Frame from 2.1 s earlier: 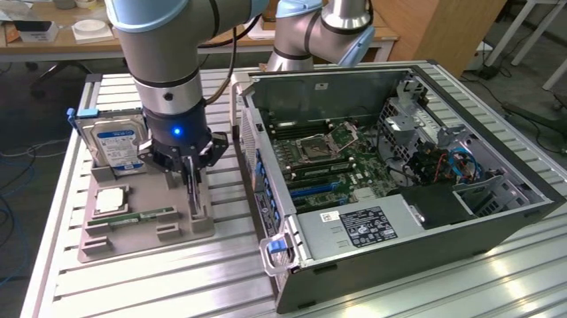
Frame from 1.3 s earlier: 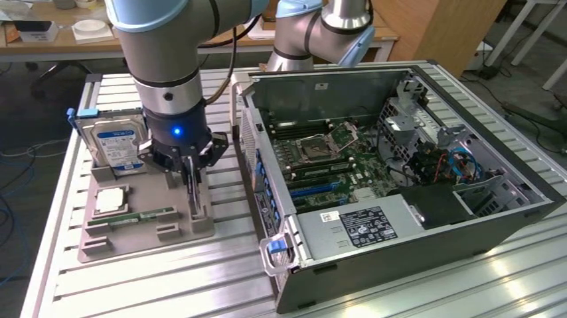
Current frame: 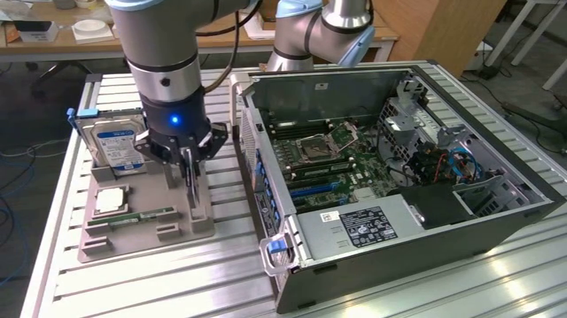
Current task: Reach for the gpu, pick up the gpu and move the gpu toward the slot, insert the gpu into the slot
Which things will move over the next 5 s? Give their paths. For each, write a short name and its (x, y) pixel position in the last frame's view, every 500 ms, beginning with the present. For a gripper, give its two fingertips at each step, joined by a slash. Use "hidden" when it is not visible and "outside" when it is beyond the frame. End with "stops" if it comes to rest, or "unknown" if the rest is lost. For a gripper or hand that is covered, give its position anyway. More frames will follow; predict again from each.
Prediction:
graphics card: (190, 173) (189, 168) (187, 163) (185, 154) (184, 145) (183, 135) (182, 129) (182, 128) (180, 121) (179, 114) (176, 105)
gripper: (197, 173)/(186, 175) (196, 170)/(185, 171) (195, 164)/(184, 165) (193, 156)/(182, 157) (192, 147)/(180, 148) (190, 138)/(178, 139) (189, 133)/(177, 134) (188, 131)/(177, 133) (187, 125)/(175, 126) (186, 117)/(173, 119) (184, 108)/(171, 109)

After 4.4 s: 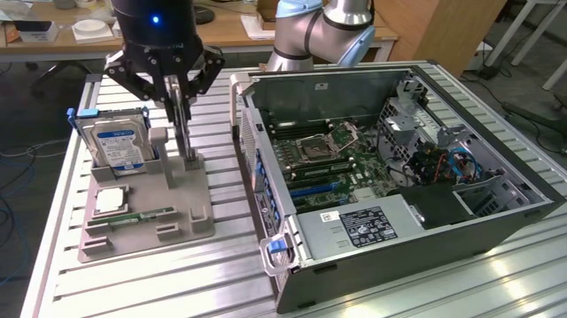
graphics card: (179, 116) (177, 106) (175, 97) (175, 98) (178, 99) (185, 98) (197, 97) (209, 97) (221, 95) (229, 95) (235, 95)
gripper: (186, 119)/(174, 120) (185, 110)/(172, 111) (183, 101)/(170, 102) (184, 103)/(170, 105) (185, 104)/(171, 105) (193, 103)/(179, 105) (205, 102)/(192, 104) (216, 102)/(203, 103) (226, 101)/(213, 102) (235, 100)/(223, 102) (239, 100)/(227, 101)

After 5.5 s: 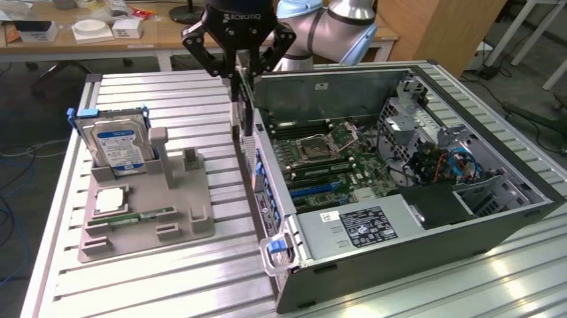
graphics card: (244, 95) (255, 94) (265, 94) (277, 93) (288, 93) (298, 92) (307, 91) (316, 91) (324, 90) (333, 89) (341, 88)
gripper: (247, 99)/(235, 101) (257, 99)/(246, 100) (267, 98)/(255, 99) (279, 97)/(268, 98) (290, 96)/(279, 97) (298, 95)/(287, 96) (306, 94)/(296, 96) (315, 94)/(304, 95) (323, 93)/(312, 94) (331, 92)/(321, 94) (339, 92)/(329, 93)

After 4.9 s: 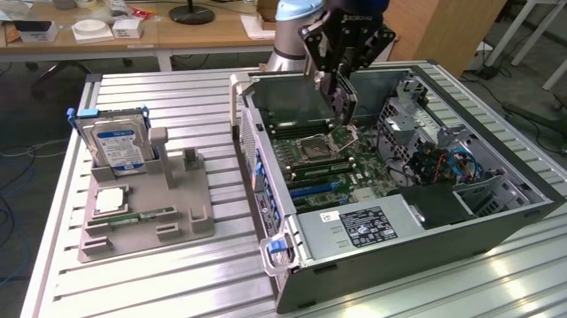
graphics card: (339, 88) (347, 88) (356, 87) (365, 86) (373, 85) (380, 83) stops
gripper: (338, 92)/(328, 93) (346, 91)/(336, 92) (356, 91)/(346, 92) (365, 90)/(356, 91) (374, 89)/(365, 90) (383, 88)/(374, 89) stops

